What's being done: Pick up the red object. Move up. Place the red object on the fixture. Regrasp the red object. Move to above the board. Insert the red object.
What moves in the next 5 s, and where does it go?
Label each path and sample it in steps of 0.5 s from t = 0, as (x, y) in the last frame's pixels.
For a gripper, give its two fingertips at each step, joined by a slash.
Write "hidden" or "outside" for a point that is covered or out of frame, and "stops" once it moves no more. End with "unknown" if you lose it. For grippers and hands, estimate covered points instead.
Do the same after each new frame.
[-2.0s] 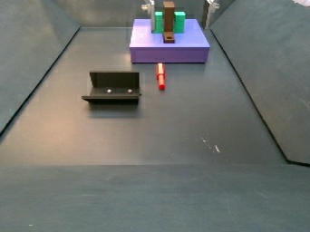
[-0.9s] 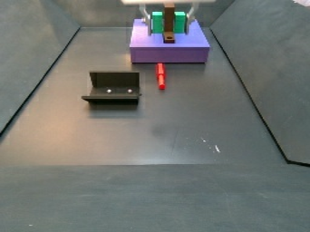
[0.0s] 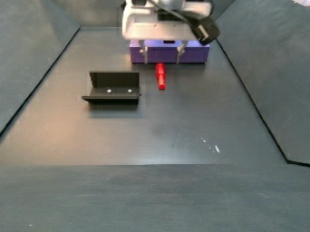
red peg: (161, 76) (161, 76) (161, 76) (161, 76) (162, 76) (163, 76) (164, 75) (165, 66) (156, 64) (148, 63) (137, 63)
gripper: (146, 60)/(174, 61) (141, 65)/(169, 66) (145, 67)/(173, 67) (145, 68)/(173, 68) (153, 68)/(166, 68) (154, 68)/(167, 68) (156, 67)/(168, 68) (156, 57)/(169, 58) (154, 51)/(167, 52) (143, 51)/(157, 52) (128, 49)/(143, 51)

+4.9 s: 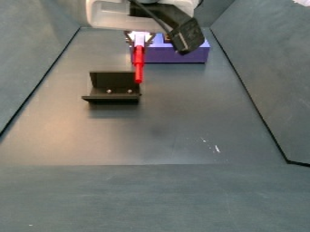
red peg: (139, 63) (131, 61) (123, 61) (114, 66) (107, 67) (111, 72) stops
gripper: (130, 50)/(145, 51) (122, 43)/(138, 46) (115, 43)/(131, 46) (101, 49)/(117, 53) (97, 49)/(113, 51) (100, 54)/(117, 55) (104, 59)/(119, 60) (93, 58)/(128, 61) (87, 48)/(124, 51) (81, 44)/(119, 46) (76, 40)/(116, 39)

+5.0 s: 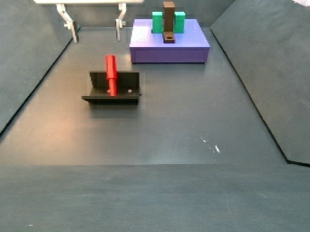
red peg: (112, 75) (112, 75) (112, 75) (112, 75) (112, 75) (112, 75) (111, 74) (111, 74) (113, 73) (111, 71) (105, 35)
gripper: (76, 40)/(116, 39) (76, 38)/(115, 35) (82, 47)/(119, 43) (82, 52)/(119, 49) (87, 61)/(123, 62) (90, 67)/(125, 67) (91, 69)/(125, 68) (102, 68)/(117, 68) (103, 68)/(118, 68) (101, 65)/(116, 65) (93, 31)/(111, 32)

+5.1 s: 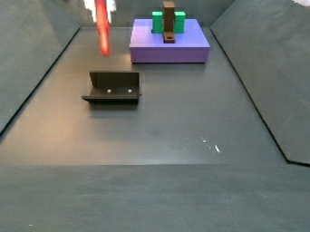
red peg: (103, 27) hidden hidden hidden hidden hidden hidden hidden (166, 0) (168, 11) (169, 17)
gripper: (90, 15)/(110, 17) outside outside outside outside outside outside outside outside outside (160, 8)/(173, 7)

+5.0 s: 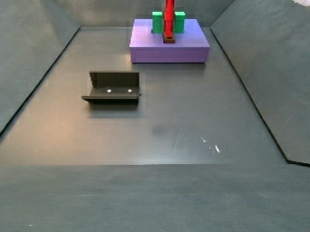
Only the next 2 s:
red peg: (169, 17) (171, 20) (170, 19) (169, 25) (169, 30)
gripper: (160, 8)/(173, 7) (163, 11)/(176, 10) (162, 11)/(174, 10) (161, 18)/(173, 17) (160, 23)/(173, 22)

